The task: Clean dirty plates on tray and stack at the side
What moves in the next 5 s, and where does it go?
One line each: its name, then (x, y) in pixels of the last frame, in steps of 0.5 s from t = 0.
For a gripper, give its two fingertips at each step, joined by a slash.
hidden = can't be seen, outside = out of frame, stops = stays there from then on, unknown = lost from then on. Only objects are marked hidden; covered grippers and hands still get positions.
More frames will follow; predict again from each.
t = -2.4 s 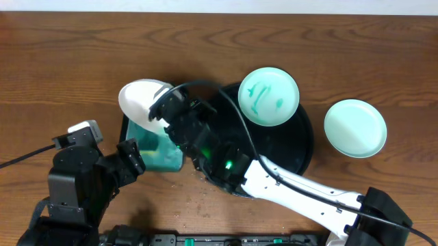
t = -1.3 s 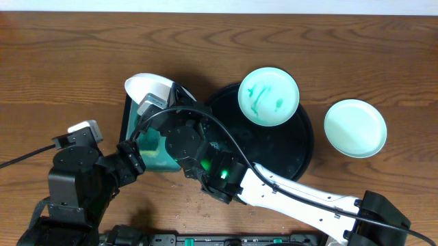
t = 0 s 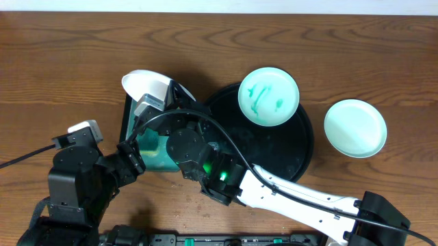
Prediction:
white plate: (157, 94) (157, 109) (150, 112) (149, 101) (168, 110) (203, 129) (256, 119) (337, 109) (356, 124) (356, 128) (356, 128)
robot's right gripper: (173, 82)/(173, 82) (188, 101)/(188, 101) (169, 89)/(169, 89) (167, 88)/(167, 88) (199, 96)/(199, 96) (228, 118)/(228, 118) (275, 119)/(275, 119) (383, 124)/(383, 124) (383, 139)/(392, 150) (337, 103)/(349, 109) (296, 104)/(307, 106)

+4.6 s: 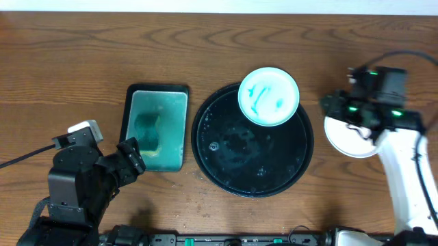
mint green plate: (268, 96) (272, 98) (259, 123) (247, 139) (244, 141) (244, 141) (244, 141) (244, 141) (243, 143) (240, 145) (238, 146)
green and yellow sponge: (147, 134) (147, 134) (147, 134) (147, 134) (147, 134) (146, 138) (145, 140) (150, 135) (180, 136) (225, 144) (246, 147)
robot's left gripper: (103, 151)/(135, 140) (103, 151)/(135, 139) (103, 151)/(135, 140) (104, 154)/(135, 143) (130, 140)/(156, 131) (144, 137)/(155, 134) (148, 141)/(150, 140) (143, 129)/(144, 128) (175, 124)/(177, 124) (250, 137)/(252, 137) (244, 148)/(245, 148)
robot's right gripper: (323, 99)/(335, 104) (300, 109)/(302, 109) (298, 115)/(298, 115) (272, 141)/(277, 142) (279, 120)/(286, 120) (282, 129)/(288, 129) (287, 132)/(292, 132) (272, 137)/(279, 138) (267, 145)/(267, 145) stops

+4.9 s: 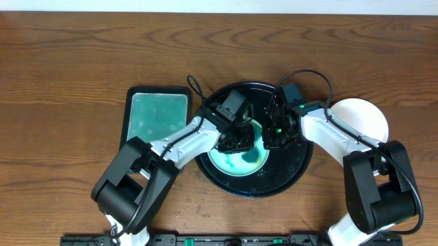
green and yellow sponge: (251, 148) (228, 144) (233, 145) (243, 152) (231, 152) (218, 146) (232, 145) (249, 149) (235, 153) (203, 140) (170, 124)
robot's left gripper: (250, 148)/(252, 148) (211, 143)/(213, 143) (243, 141)/(245, 141) (252, 155)/(254, 155) (224, 160)/(225, 160) (216, 143)/(218, 144) (242, 140)/(244, 140) (262, 149)/(263, 149) (236, 155)/(238, 155) (204, 144)/(206, 144) (158, 115)/(160, 115)

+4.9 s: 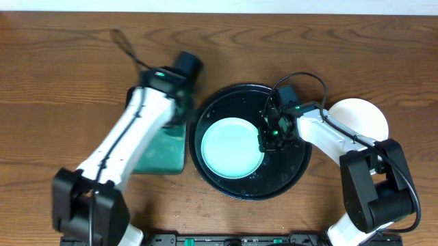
mint green plate: (233, 148) (233, 148) (231, 146) (184, 116) (145, 91) (141, 86) (147, 81) stops
green and yellow sponge: (175, 120) (151, 137) stops
robot's left gripper: (171, 118)/(173, 118) (143, 134)/(153, 131) (125, 129)/(151, 120) (116, 131)/(146, 120) stops
robot's right gripper: (262, 149)/(262, 149) (262, 149)/(262, 149) (260, 142)/(260, 142) (219, 82)/(219, 82) (175, 73)/(175, 73) (168, 75)/(168, 75) (172, 72)/(172, 72) stops

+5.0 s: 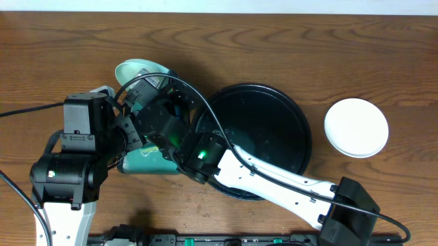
mint green plate: (146, 81) (159, 82) (171, 84) (253, 100) (353, 119) (355, 123) (357, 127) stops
robot's right gripper: (172, 72)/(172, 72) (172, 72)/(172, 72) (198, 71)/(198, 71) (263, 72)/(263, 72) (383, 135)/(383, 135) (371, 136)/(378, 145) (310, 138)/(339, 129) (299, 142)/(335, 123) (301, 153)/(339, 140) (295, 148)/(330, 136) (295, 148)/(330, 136)

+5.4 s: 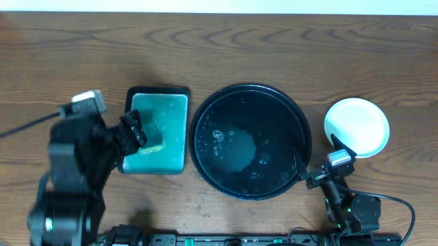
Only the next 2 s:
robot's left gripper: (105, 119)/(137, 111) (118, 138)/(149, 141) (127, 140)/(155, 142) stops

